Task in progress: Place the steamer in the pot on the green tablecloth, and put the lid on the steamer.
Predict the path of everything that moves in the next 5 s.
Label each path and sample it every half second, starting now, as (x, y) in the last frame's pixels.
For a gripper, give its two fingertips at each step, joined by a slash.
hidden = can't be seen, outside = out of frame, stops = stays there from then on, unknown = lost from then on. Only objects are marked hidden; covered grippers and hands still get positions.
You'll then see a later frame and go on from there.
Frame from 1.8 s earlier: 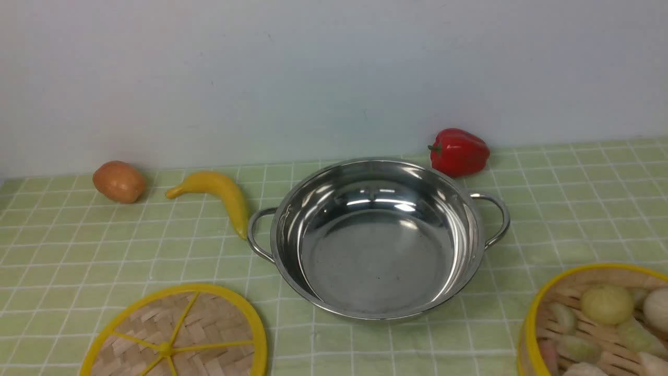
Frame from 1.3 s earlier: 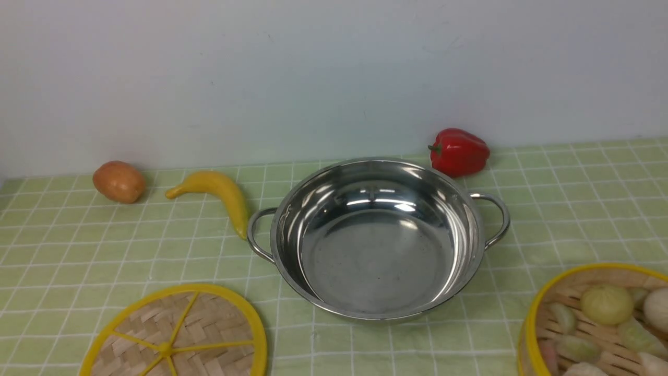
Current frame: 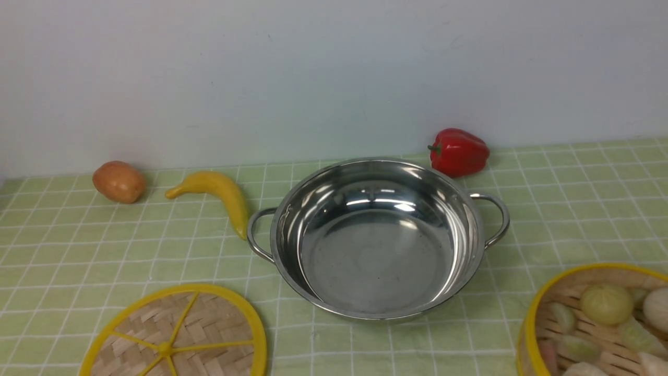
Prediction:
bamboo steamer with dumplings: (616, 345) (616, 345) (616, 345) (617, 344) (628, 336) (584, 274) (446, 148) (396, 202) (387, 221) stops
stainless steel pot: (378, 238) (378, 238) (378, 238) (378, 238) (378, 238) (378, 238) (378, 238) (386, 230) (388, 224) stops
robot's right gripper: outside outside outside outside outside (596, 308)/(601, 303) (418, 220)/(421, 214) (373, 270)/(375, 264) (367, 291)/(369, 286) (366, 291)/(368, 285) (353, 288)/(366, 253)

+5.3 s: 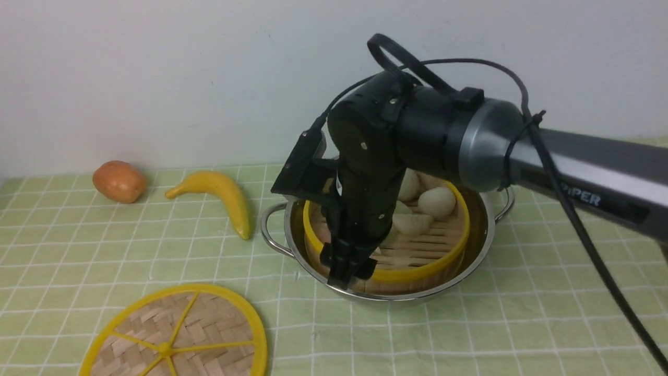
robot's left gripper: outside outside outside outside outside outside outside outside outside/(29, 363) outside/(8, 314) (52, 334)/(79, 334)
robot's right gripper: (343, 277)/(361, 239) (358, 165)/(380, 142) (381, 83)/(381, 83) (533, 233)/(535, 232) outside outside outside outside outside stops

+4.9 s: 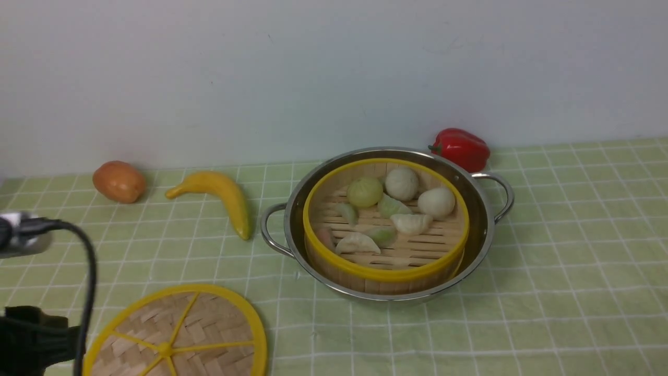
yellow-rimmed woven lid: (172, 356) (172, 356) (172, 356) (173, 358) (174, 361) (175, 363) (176, 363) (178, 361) (178, 360) (178, 360) (171, 335)
robot's left gripper: (27, 333)/(56, 329) (136, 337)/(155, 344) (163, 348)/(181, 353) (169, 353)/(177, 355) (168, 357)/(176, 359) (162, 365)/(176, 368) (158, 373)/outside (167, 339)/(186, 343) (159, 344)/(179, 348) (165, 358)/(183, 361) (169, 359)/(178, 361)

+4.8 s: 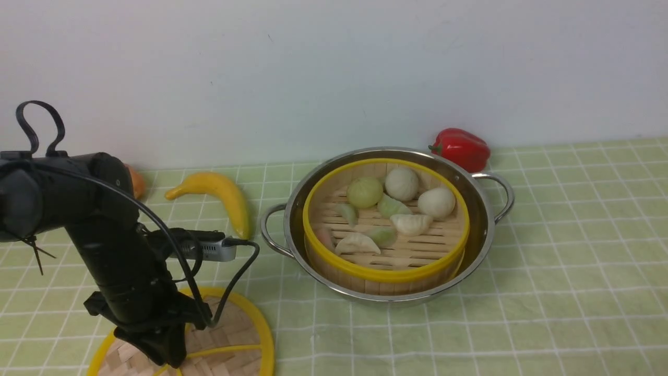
yellow-rimmed woven lid: (178, 360) (161, 298) (271, 224) (361, 188) (379, 191) (382, 190) (383, 191) (383, 196) (385, 209) stops
robot's left gripper: (170, 362)/(179, 364) (147, 284)/(156, 287) (222, 175)/(230, 181) (346, 168)/(352, 175) (366, 176)/(372, 184) (373, 165)/(378, 172) (373, 180)/(378, 188) (379, 171)/(383, 178) (380, 182)/(384, 190) (382, 179)/(386, 187) (384, 177)/(387, 185)

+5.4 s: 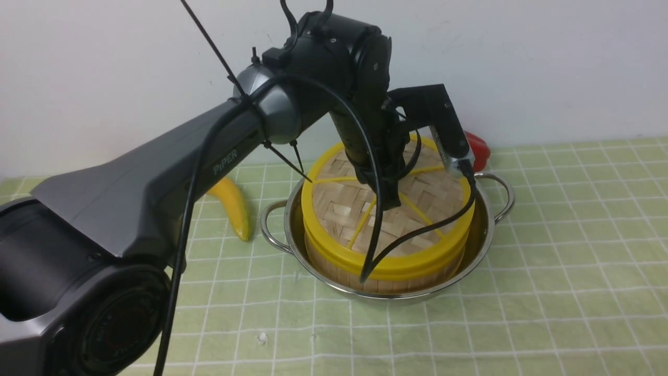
robot's left gripper: (386, 175)/(388, 183) (390, 182)/(391, 191) (390, 177)/(393, 191) (339, 59)/(365, 94) outside (229, 53)/(249, 63) outside/(22, 266) outside/(12, 369) outside stops

